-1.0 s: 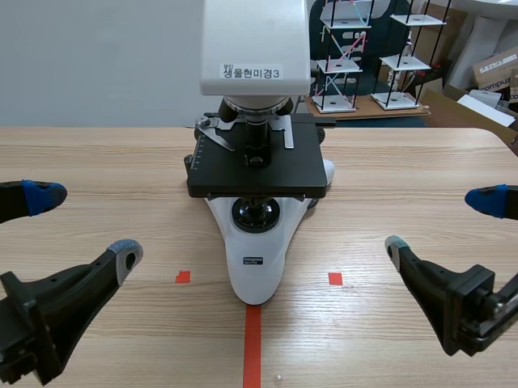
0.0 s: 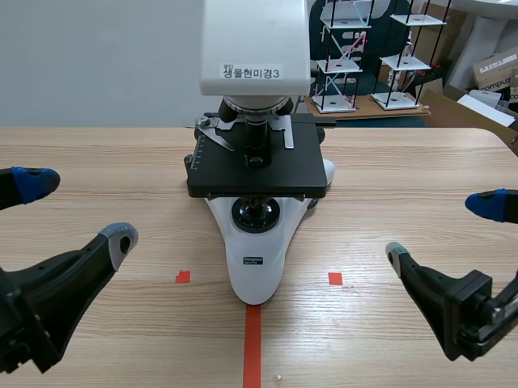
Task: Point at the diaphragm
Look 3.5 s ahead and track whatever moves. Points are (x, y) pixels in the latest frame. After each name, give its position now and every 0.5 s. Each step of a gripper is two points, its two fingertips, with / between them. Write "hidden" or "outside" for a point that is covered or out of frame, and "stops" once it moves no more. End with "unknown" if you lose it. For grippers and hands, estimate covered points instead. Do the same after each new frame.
robot's left gripper: (58, 187)/(124, 230) (136, 240)/(149, 249) (188, 253)/(188, 253) (238, 245)/(238, 245) (236, 238)/(236, 238) stops

